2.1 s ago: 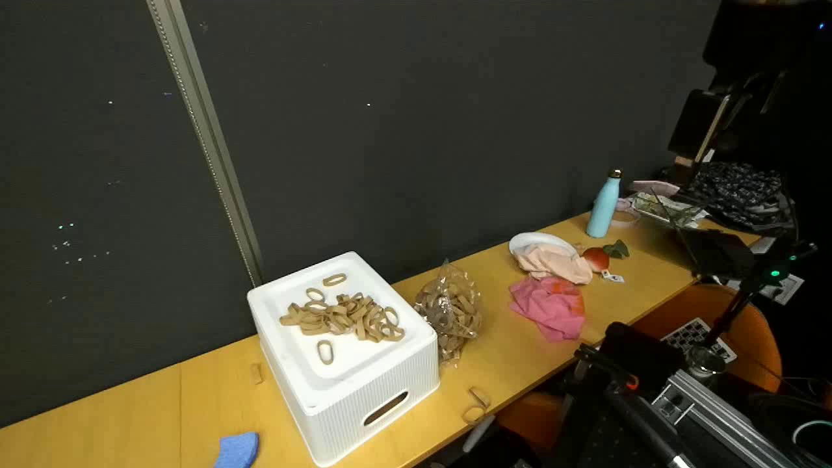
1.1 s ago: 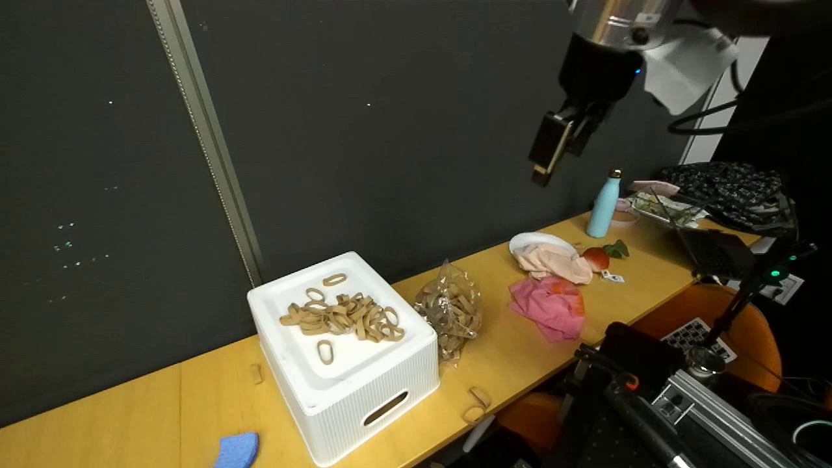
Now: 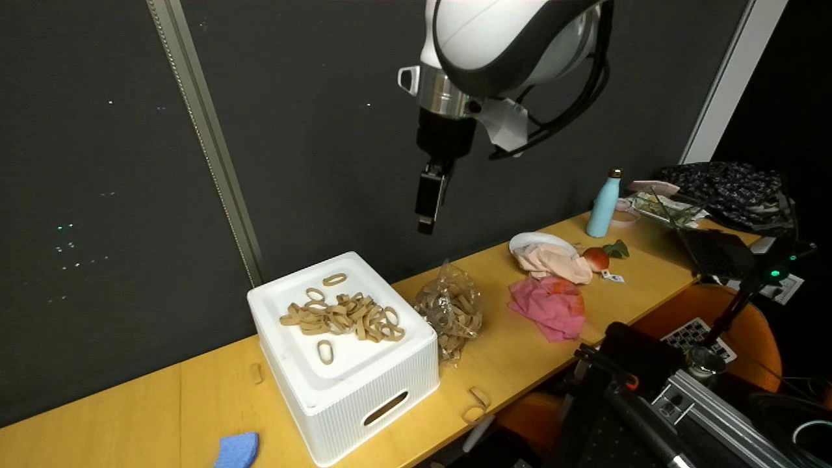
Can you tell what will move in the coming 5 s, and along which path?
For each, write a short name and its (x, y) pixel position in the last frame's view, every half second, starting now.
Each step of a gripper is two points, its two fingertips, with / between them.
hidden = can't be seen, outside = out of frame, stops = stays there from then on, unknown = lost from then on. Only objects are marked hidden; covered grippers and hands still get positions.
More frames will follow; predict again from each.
clump of tan rubber bands: (342, 315) (342, 315) (342, 315) (342, 315) (342, 315) (342, 315) (342, 315) (342, 315) (344, 298) (354, 269) (385, 247)
gripper: (438, 204)/(426, 231) (445, 246)/(439, 275) (438, 251)/(432, 281) (394, 269)/(387, 299) (373, 277)/(366, 305) (362, 290)/(354, 317) (349, 300)/(341, 328) (346, 310)/(343, 326) (345, 313)/(345, 315) (359, 267)/(359, 268) (391, 246)/(389, 247)

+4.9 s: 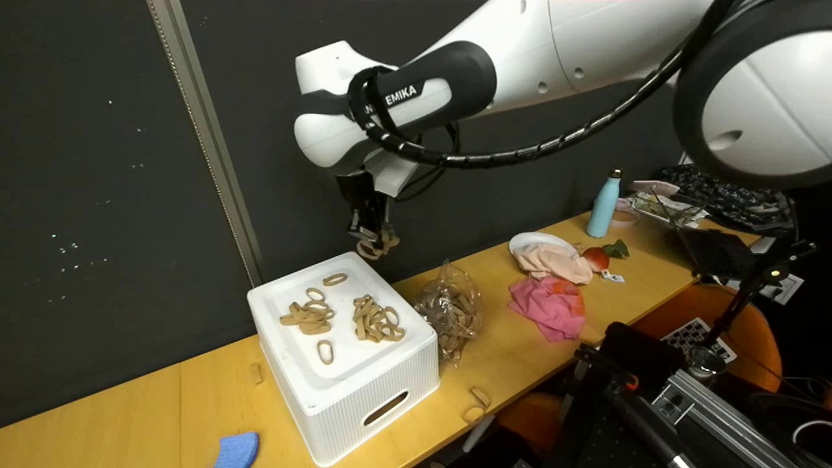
clump of tan rubber bands: (376, 243) (410, 258) (466, 273) (504, 288) (478, 288) (459, 285) (447, 292) (445, 299) (456, 300) (458, 305) (451, 311)
gripper: (382, 246)/(381, 248) (417, 259)/(415, 261) (470, 282)/(468, 283) (507, 295)/(505, 296) (481, 295)/(479, 297) (463, 287)/(461, 288) (439, 297)/(437, 299) (438, 305)/(436, 306) (462, 304)/(460, 306) (459, 316)/(457, 318) (448, 316)/(446, 318)

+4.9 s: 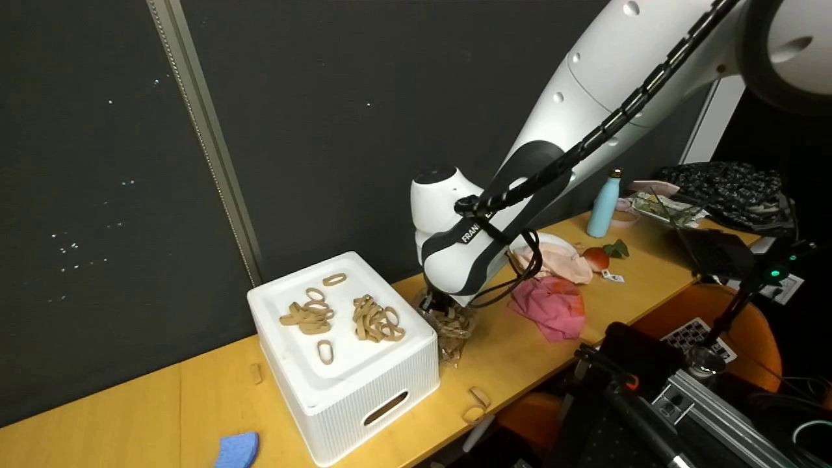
clump of tan rubber bands: (374, 322) (374, 322) (374, 322) (374, 322) (374, 322) (374, 322) (374, 323) (380, 313) (391, 296) (402, 279) (453, 278)
gripper: (446, 319)/(445, 321) (453, 305)/(445, 313) (450, 283)/(427, 304) (430, 272)/(404, 296) (400, 296)/(377, 321) (389, 308)/(370, 334) (380, 318)/(371, 331) (372, 319)/(371, 320) (379, 284)/(378, 285) (402, 277)/(401, 278) (459, 275)/(458, 277)

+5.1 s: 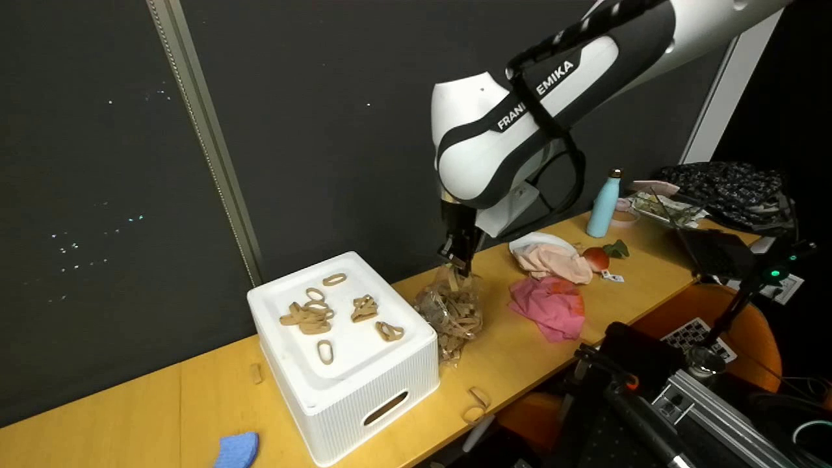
clump of tan rubber bands: (460, 277) (461, 290) (453, 291) (452, 298) (454, 304) stops
gripper: (465, 275)/(464, 276) (478, 284)/(477, 285) (456, 289)/(455, 290) (444, 278)/(430, 292) (420, 266)/(395, 292) (388, 272)/(367, 298) (351, 281)/(332, 308) (335, 287)/(316, 315) (328, 299)/(310, 328) (325, 307)/(313, 328) (318, 314)/(316, 318)

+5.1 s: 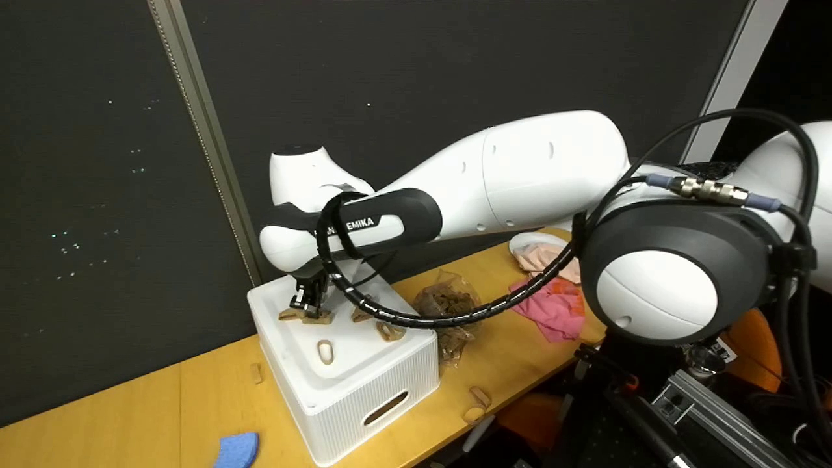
clump of tan rubber bands: (315, 313) (326, 287) (340, 266) (379, 275) (426, 281) (471, 290) (474, 292) (453, 293) (445, 295) (451, 300) (451, 300)
gripper: (316, 314)/(315, 316) (320, 289)/(319, 291) (343, 267)/(342, 269) (385, 275)/(383, 277) (433, 277)/(431, 278) (485, 295)/(483, 297) (481, 294)/(479, 296) (456, 294)/(454, 296) (446, 288)/(433, 301) (432, 280)/(405, 307) (404, 258)/(379, 282)

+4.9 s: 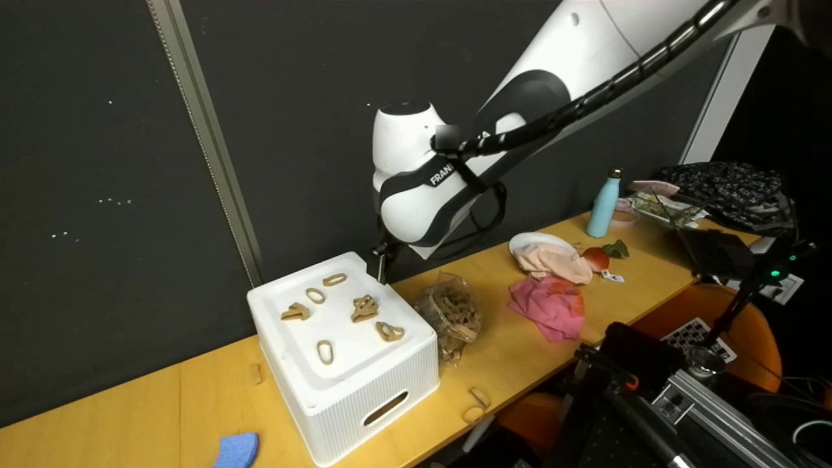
small clump of tan rubber bands: (296, 312) (296, 312) (296, 312) (296, 312) (296, 311) (296, 308) (296, 304) (301, 289) (306, 283) (321, 297) (353, 312)
gripper: (408, 258)/(383, 283) (379, 267)/(352, 292) (360, 275)/(332, 301) (342, 284)/(313, 312) (328, 291)/(300, 320) (319, 300)/(305, 315) (306, 305)/(305, 306) (311, 285)/(310, 286) (317, 278)/(317, 279) (331, 289)/(330, 290) (366, 305)/(366, 306)

